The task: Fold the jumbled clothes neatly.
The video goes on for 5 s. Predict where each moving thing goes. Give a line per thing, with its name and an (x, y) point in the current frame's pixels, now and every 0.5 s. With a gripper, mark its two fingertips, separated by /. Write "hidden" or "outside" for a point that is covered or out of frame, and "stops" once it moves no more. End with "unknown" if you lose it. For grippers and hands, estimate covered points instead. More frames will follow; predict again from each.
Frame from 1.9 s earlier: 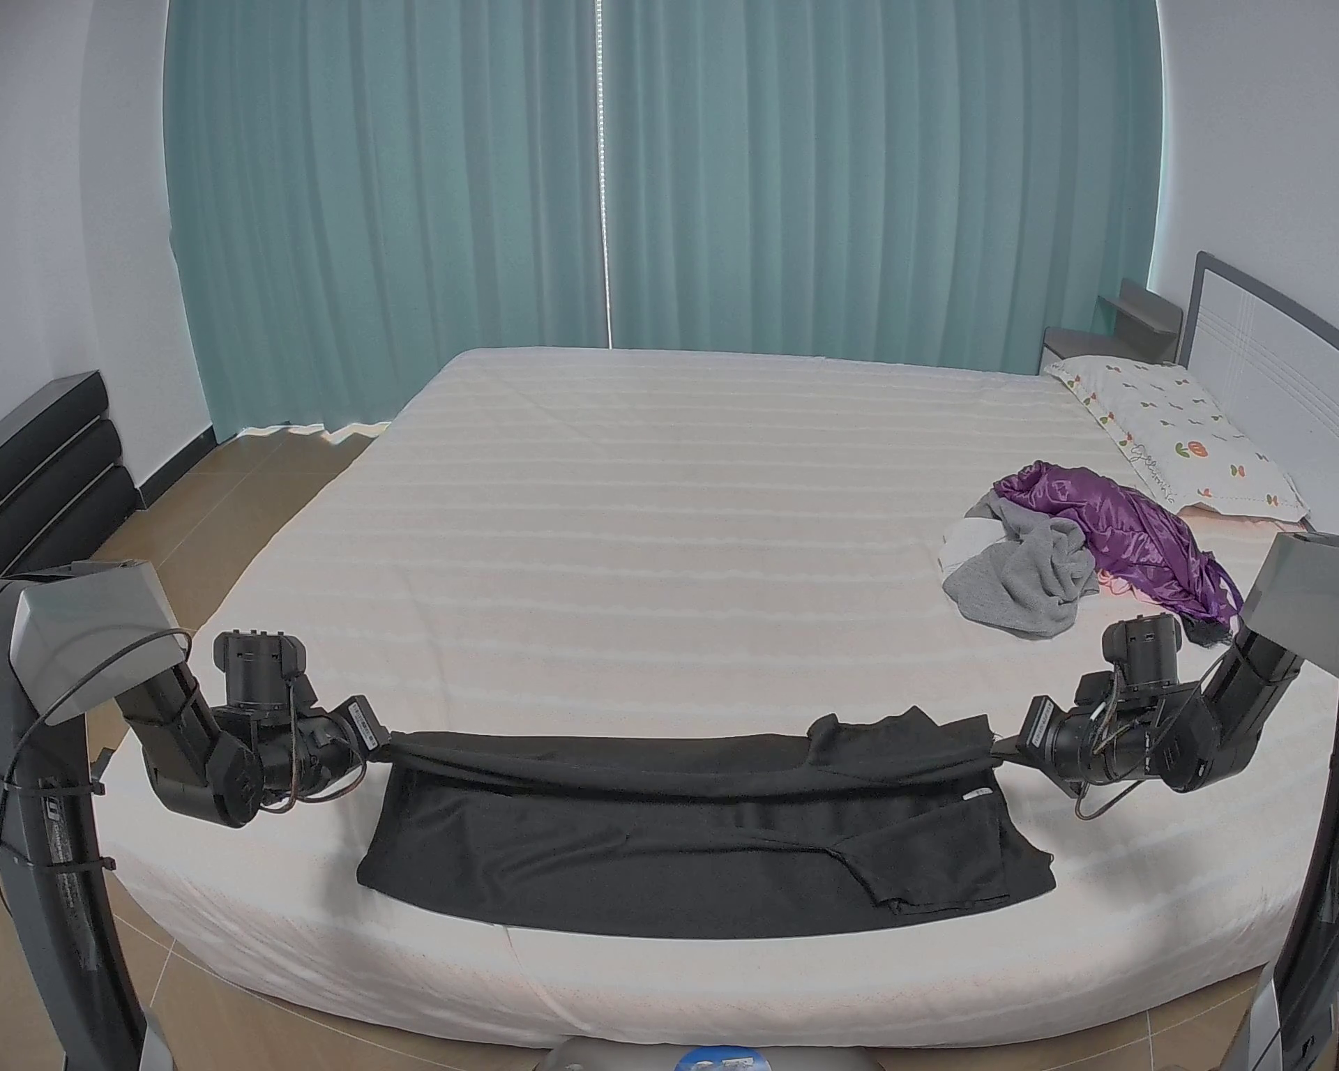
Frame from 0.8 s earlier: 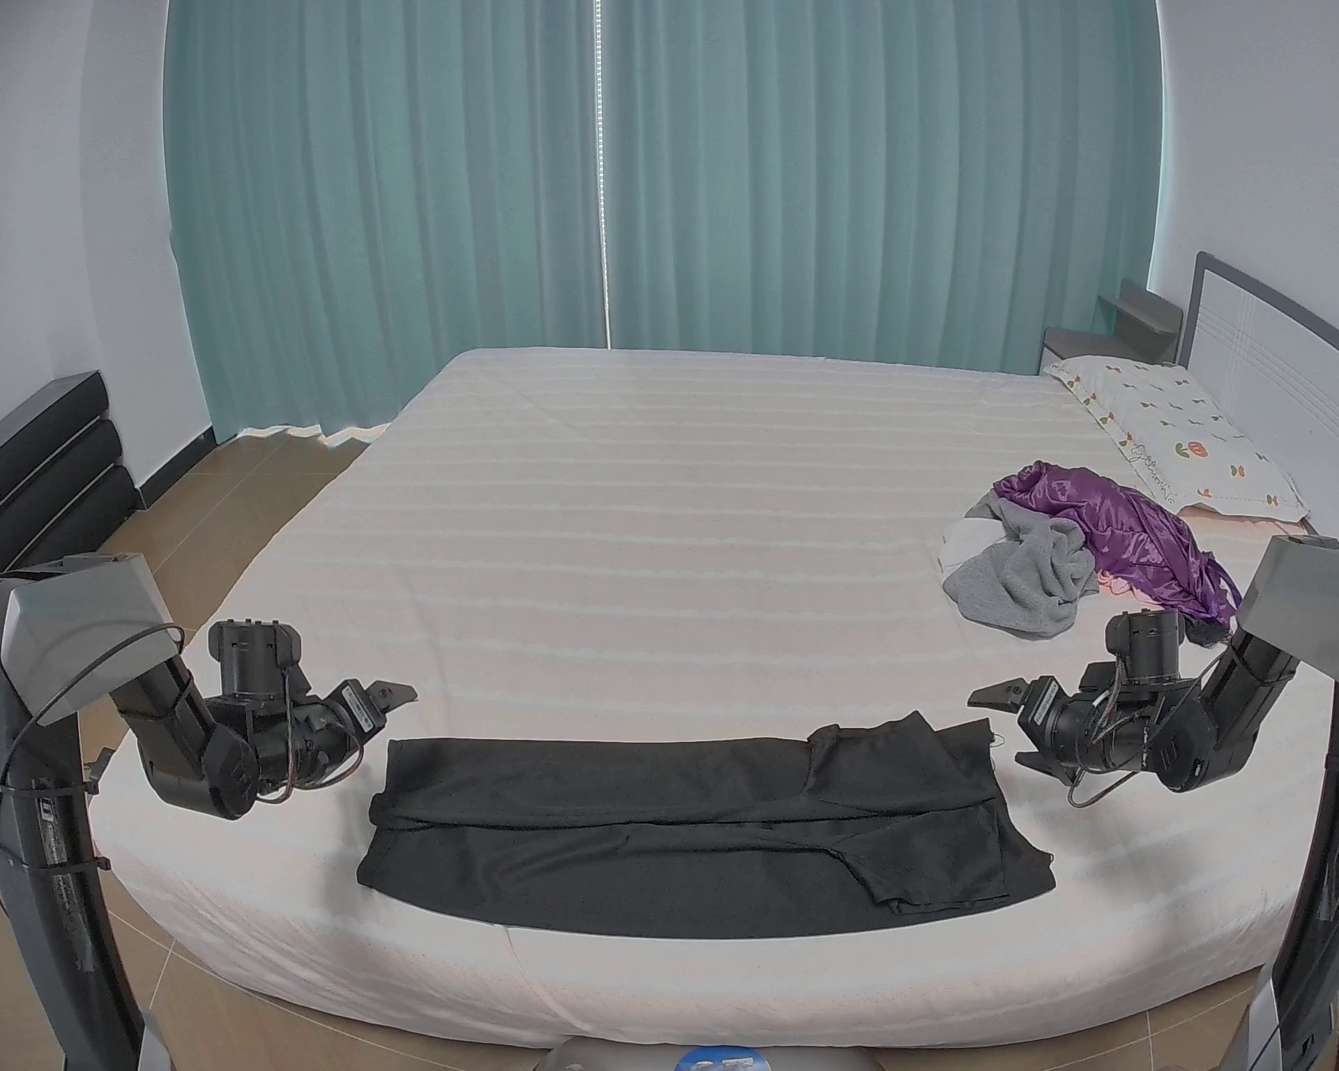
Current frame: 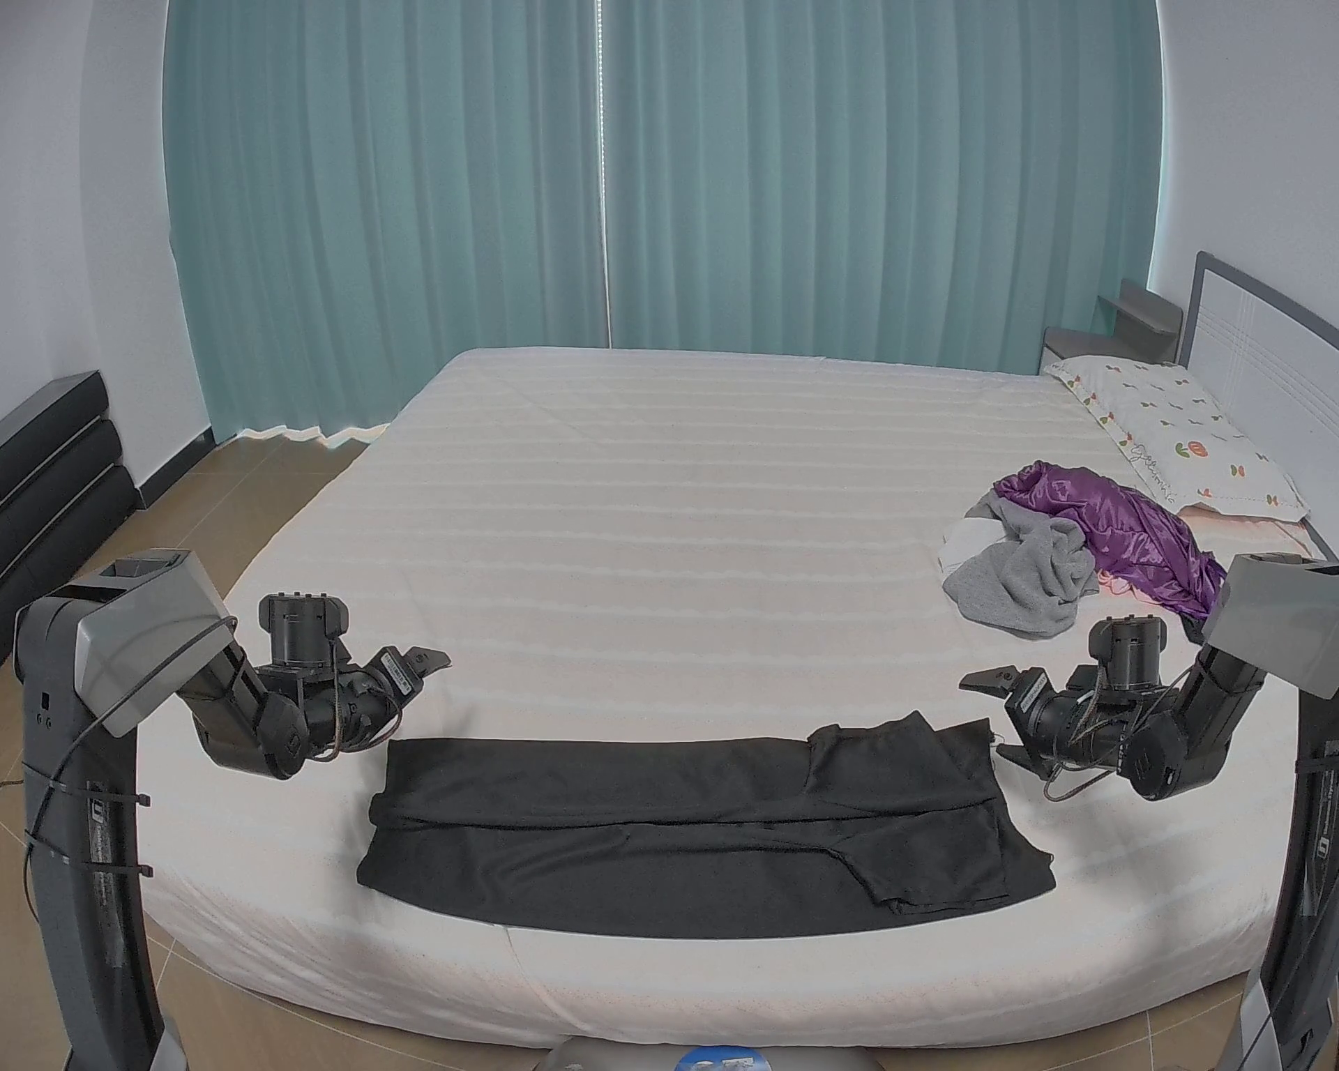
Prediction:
robot's left gripper: (388, 710)/(442, 658) (382, 751)/(441, 705) (380, 754)/(442, 712) (401, 728)/(404, 725) (396, 715)/(400, 712) (390, 708)/(394, 705) (368, 731)/(425, 685) (369, 732)/(426, 686) (369, 735)/(427, 690) (370, 735)/(427, 690) (379, 741)/(440, 699)
robot's right gripper: (966, 685)/(1001, 748) (965, 688)/(1000, 751) (965, 689)/(1001, 752) (965, 689)/(1001, 752) (965, 689)/(1001, 752) (965, 690)/(1001, 752) (972, 687)/(1012, 747) (965, 706)/(997, 740) (981, 716)/(986, 720) (965, 685)/(1006, 741) (982, 669)/(1018, 732)

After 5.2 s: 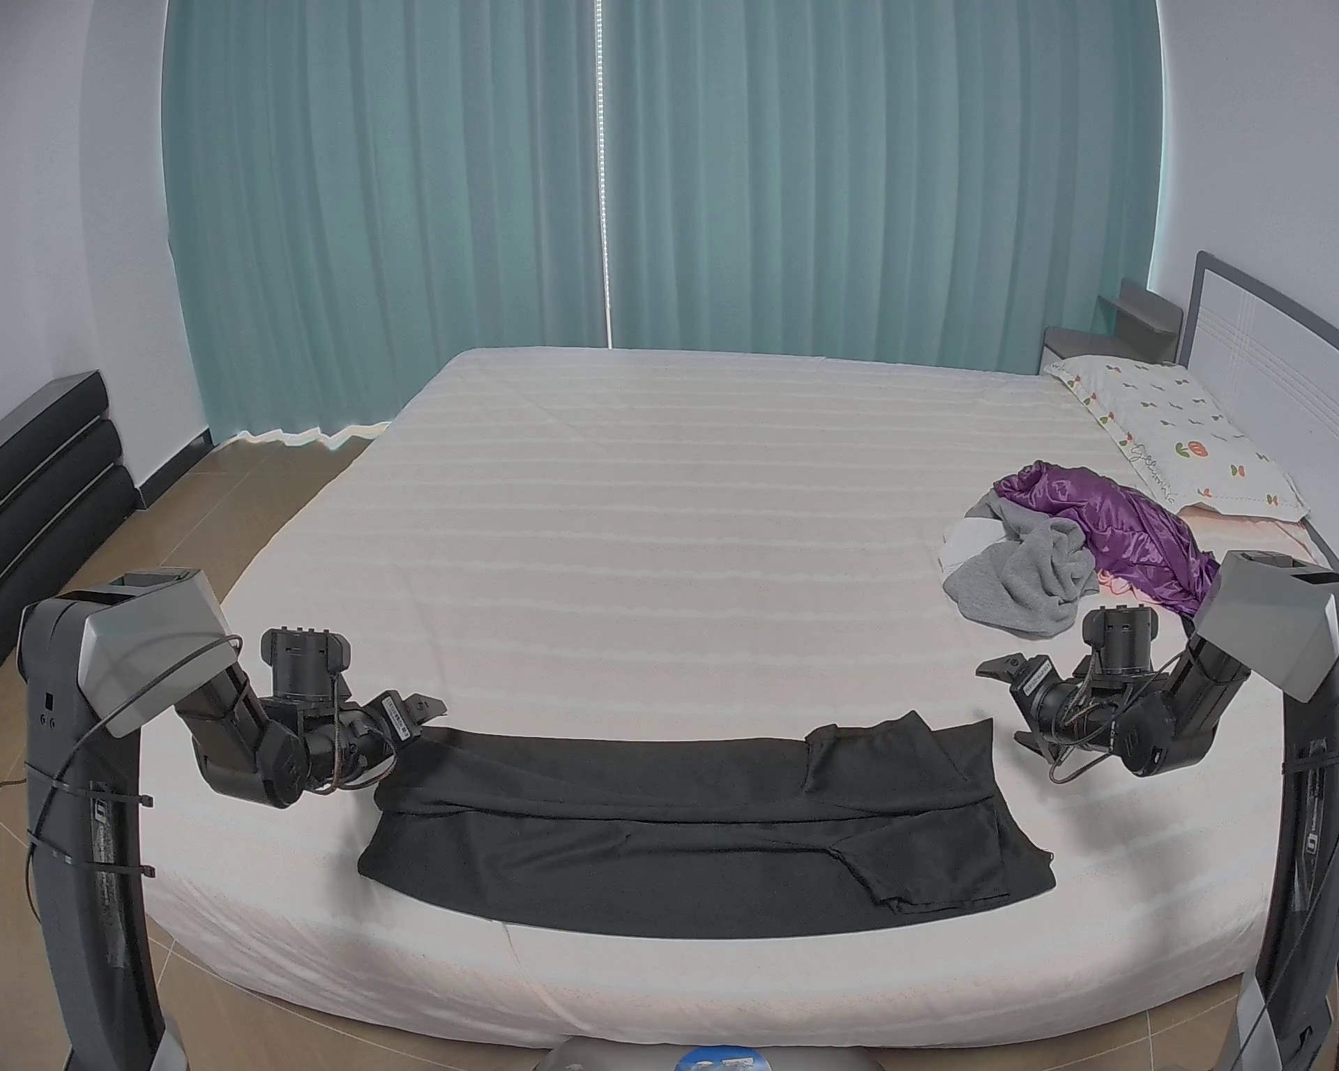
black garment: (705, 828) (705, 828) (705, 805) stops
robot's left gripper: (379, 747)/(441, 706) (358, 786)/(420, 736) (362, 781)/(426, 731) (379, 767)/(440, 724) (393, 727)/(397, 724) (385, 702)/(389, 699) (382, 693)/(386, 690) stops
robot's right gripper: (983, 673)/(1019, 735) (997, 681)/(1031, 750) (979, 689)/(1016, 759) (973, 695)/(1011, 764) (962, 698)/(1001, 766) (944, 712)/(988, 779) (939, 720)/(986, 784) (961, 746)/(967, 752) (965, 752)/(979, 767) (948, 712)/(991, 757) (969, 738)/(972, 741)

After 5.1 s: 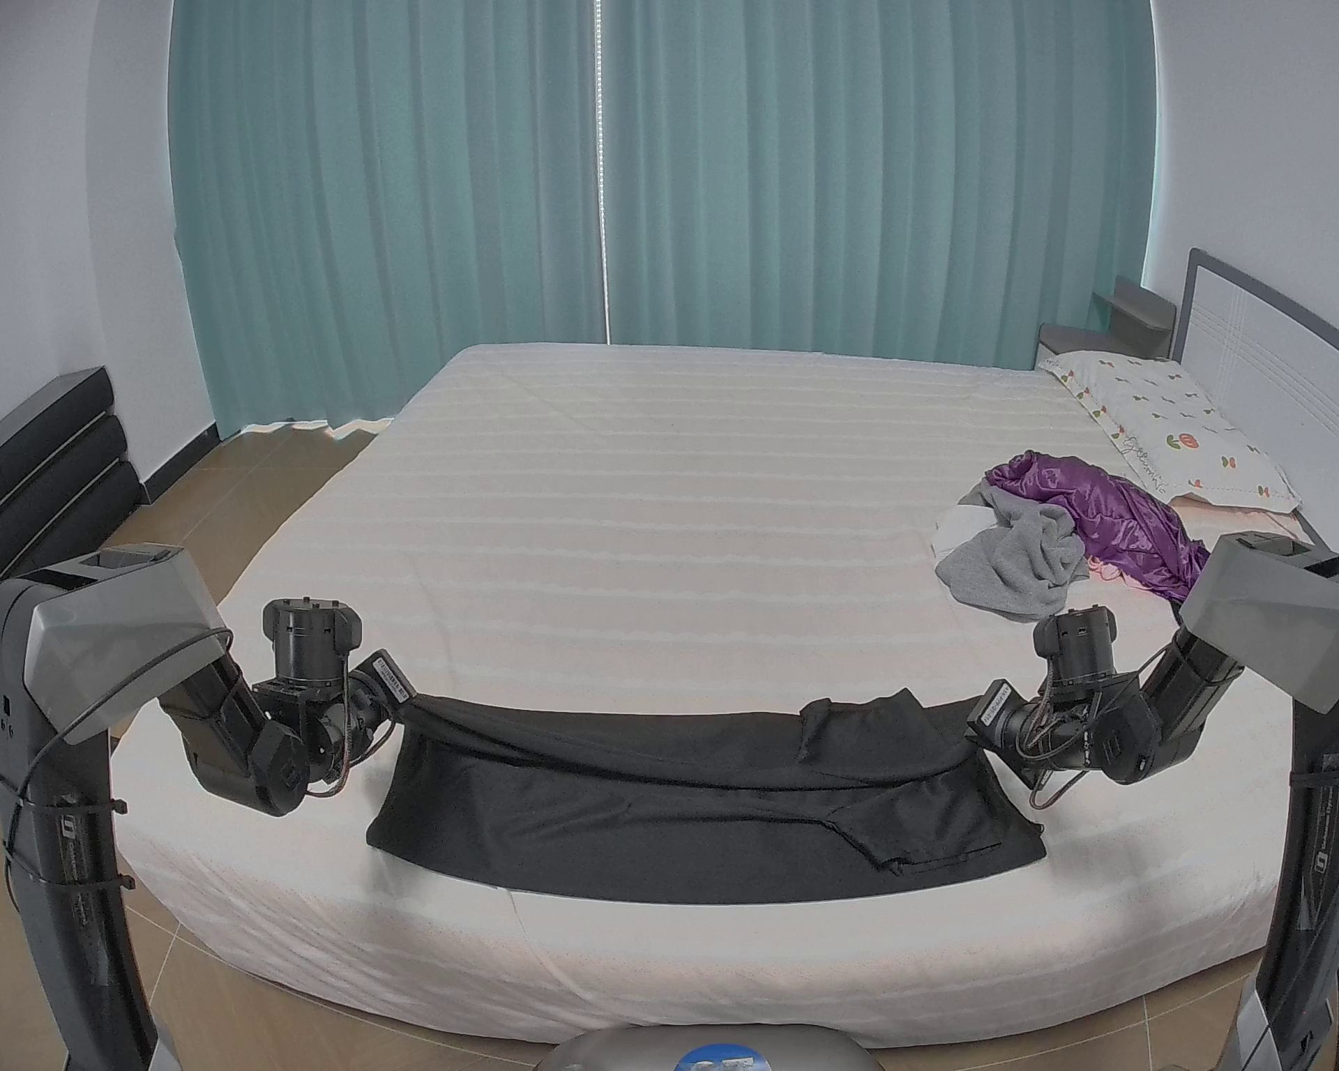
robot's left gripper: (379, 685)/(383, 682) (373, 637)/(376, 634) (369, 666)/(373, 663) (376, 739)/(380, 737) (347, 748)/(413, 704) (391, 720)/(457, 685) (391, 714)/(451, 685) (395, 672)/(398, 670) (397, 679)/(400, 677) stops
robot's right gripper: (971, 736)/(974, 739) (986, 661)/(989, 664) (997, 681)/(999, 684) (998, 739)/(1001, 742) (970, 722)/(1022, 780) (974, 690)/(1013, 755) (973, 698)/(1012, 764) (973, 699)/(1012, 764) (966, 679)/(1006, 743) (959, 696)/(980, 719) (982, 692)/(984, 695)

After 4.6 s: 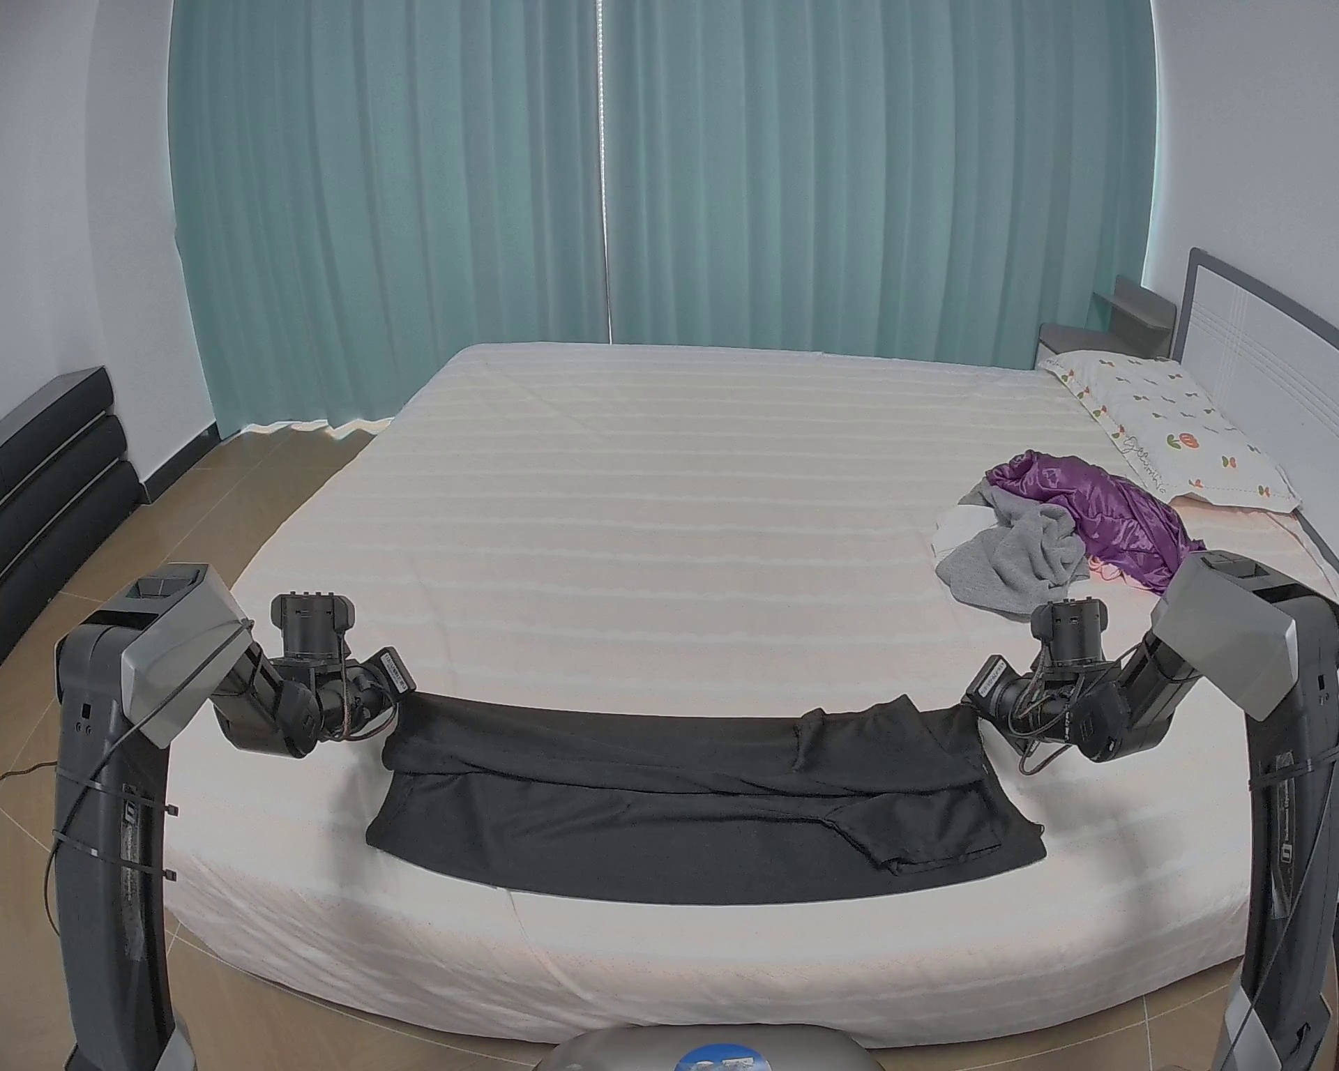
black garment: (701, 799) (701, 797) (701, 797) (701, 797) (701, 777) (701, 761) stops
robot's left gripper: (397, 683)/(400, 681) (397, 686)/(400, 683) (376, 704)/(420, 670) (350, 723)/(404, 670) (346, 798)/(405, 748) (352, 800)/(414, 751) (365, 797)/(430, 761) (375, 805)/(379, 803) (365, 805)/(369, 803) (334, 812)/(401, 771) (356, 726)/(416, 675)
robot's right gripper: (967, 701)/(973, 708) (983, 692)/(986, 695) (969, 671)/(1008, 723) (981, 676)/(1016, 743) (997, 696)/(1024, 769) (998, 702)/(1025, 776) (997, 702)/(1025, 776) (998, 702)/(1025, 775) (998, 702)/(1025, 775) (991, 712)/(1021, 785) (988, 715)/(1018, 788)

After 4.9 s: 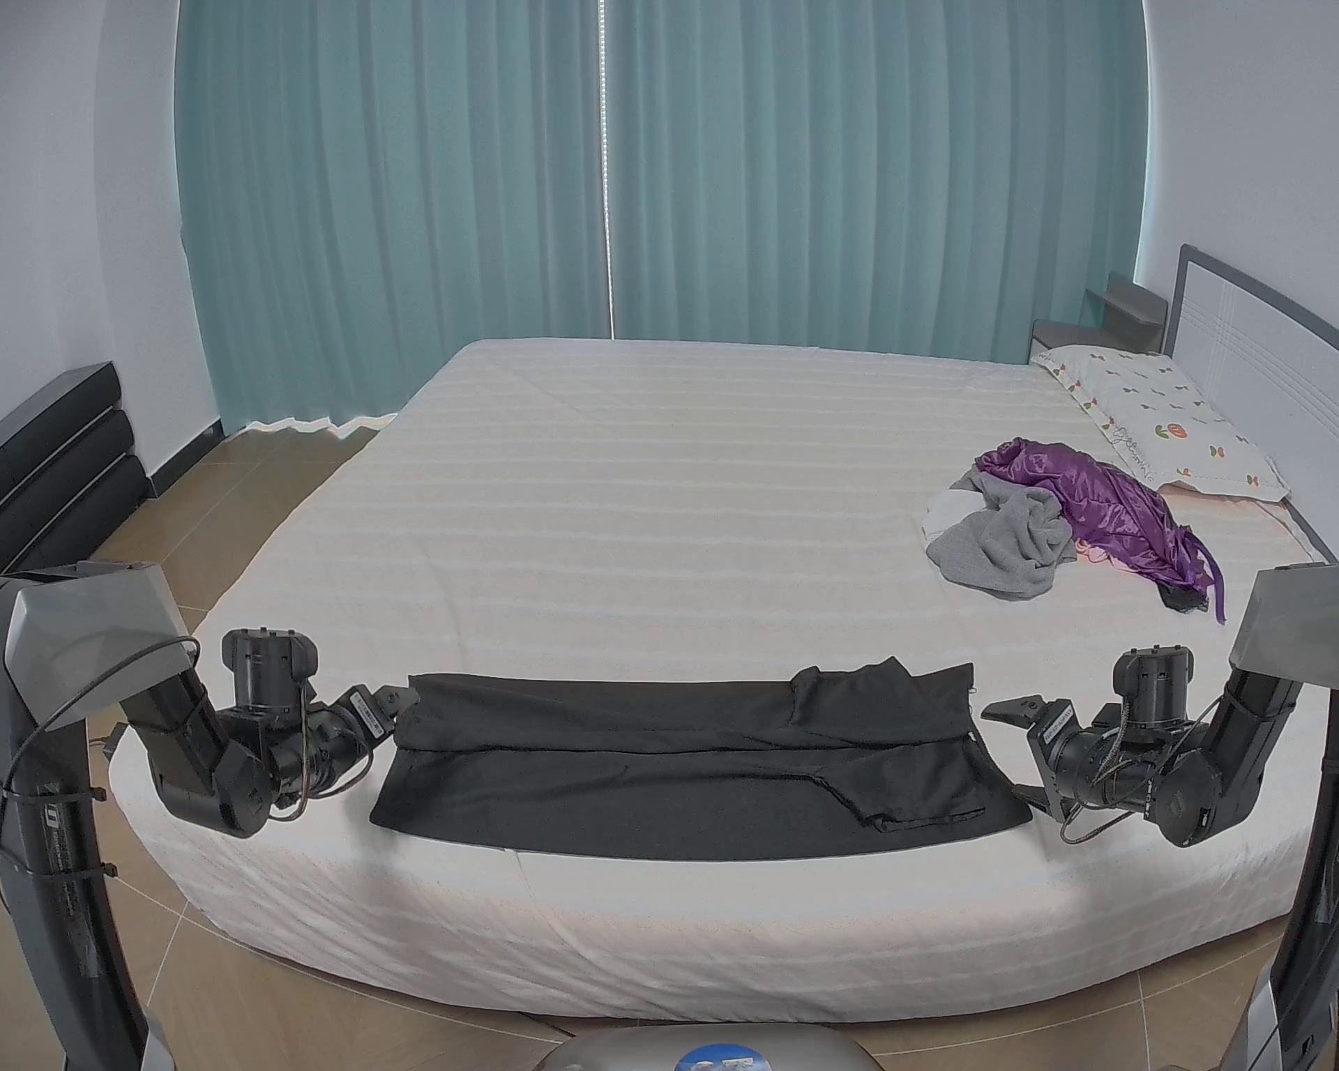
black garment: (697, 764) (697, 778) (697, 793) (697, 805) (697, 805) (697, 805) (697, 805) (697, 797) (695, 772) (675, 772) (638, 774)
robot's left gripper: (351, 746)/(411, 696) (368, 704)/(425, 651) (366, 731)/(426, 681) (369, 759)/(438, 724) (383, 775)/(456, 753) (388, 785)/(458, 771) (420, 776)/(426, 774) (421, 763)/(426, 762) (432, 739)/(437, 737) (432, 702)/(437, 699) (476, 679)/(481, 676)

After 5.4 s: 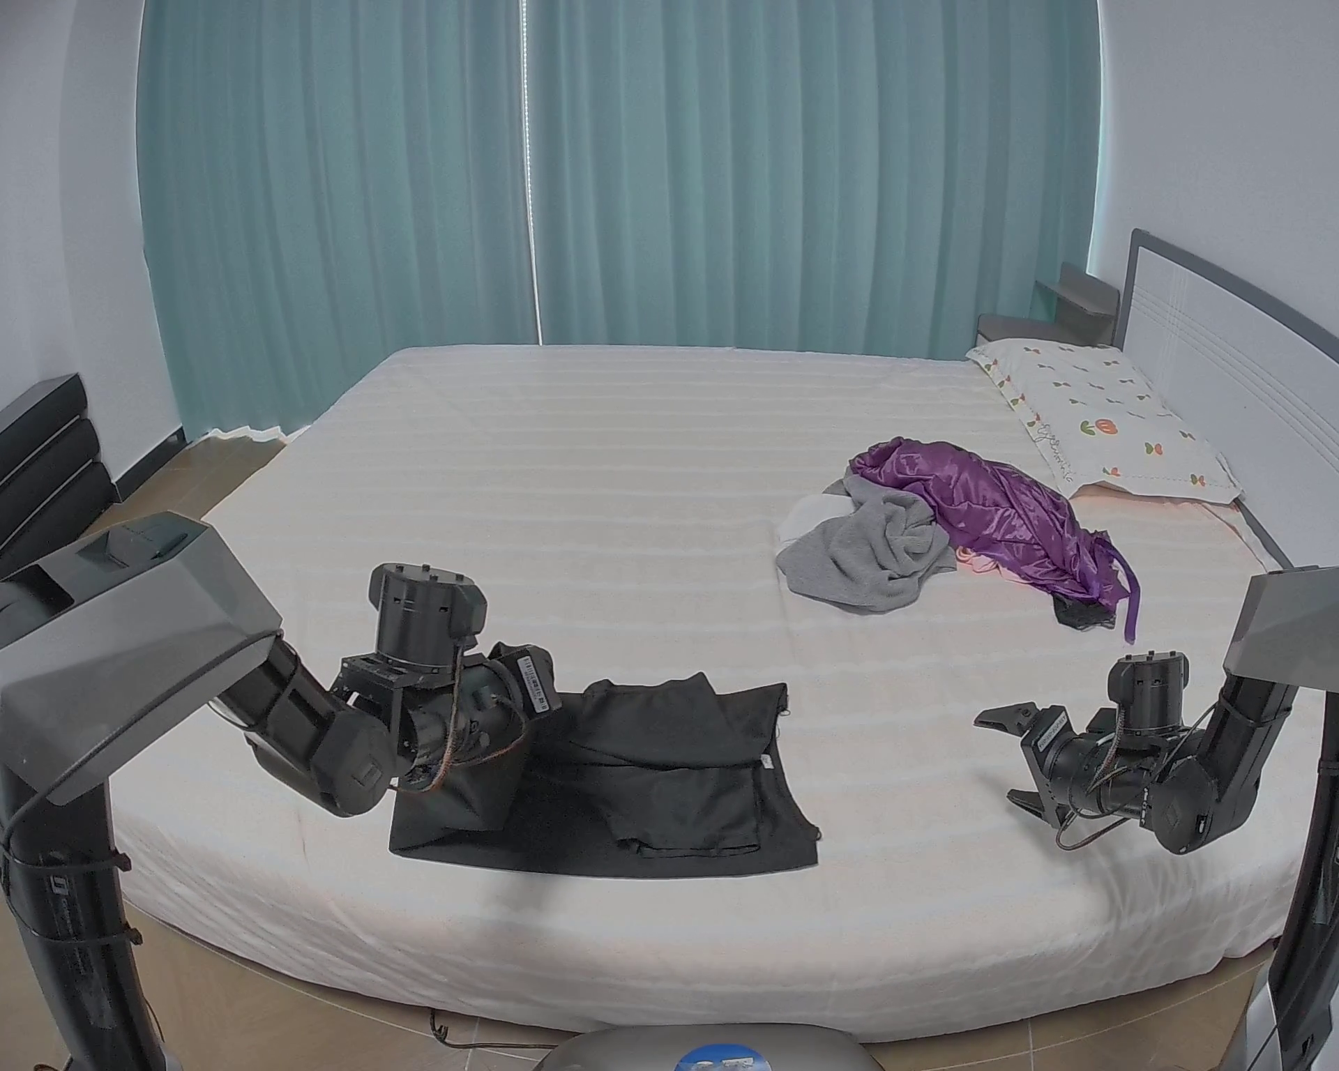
black garment: (605, 774) (562, 782) (543, 791) (544, 791) (562, 791) (609, 793) (704, 793) (772, 795) (800, 802) stops
robot's left gripper: (532, 679)/(538, 677) (597, 704)/(604, 702) (579, 733)/(671, 710) (522, 735)/(606, 689) (450, 740)/(499, 667) (437, 758)/(483, 687) (437, 769)/(484, 699) stops
robot's right gripper: (981, 721)/(1013, 793) (981, 721)/(1013, 793) (981, 721)/(1013, 793) (982, 721)/(1013, 793) (972, 724)/(1006, 794) (872, 755)/(937, 810) (800, 756)/(885, 795) (786, 776)/(883, 787) (832, 792)/(927, 787) (897, 815)/(992, 808) (955, 819)/(1048, 822)

